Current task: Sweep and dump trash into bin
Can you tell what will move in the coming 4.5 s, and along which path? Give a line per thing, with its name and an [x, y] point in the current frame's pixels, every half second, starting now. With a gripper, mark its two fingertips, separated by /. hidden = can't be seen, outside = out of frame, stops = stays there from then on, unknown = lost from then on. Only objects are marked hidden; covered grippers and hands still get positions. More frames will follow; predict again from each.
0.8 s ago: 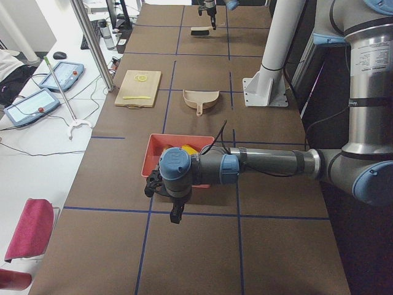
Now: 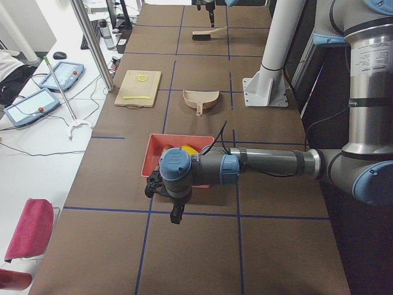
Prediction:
robot's left gripper: [180, 219]/[186, 196] [183, 221]/[189, 198] [184, 222]/[190, 199] [186, 223]/[192, 200] stops
robot's right gripper: [213, 27]/[212, 22] [210, 8]/[207, 3] outside outside outside stops

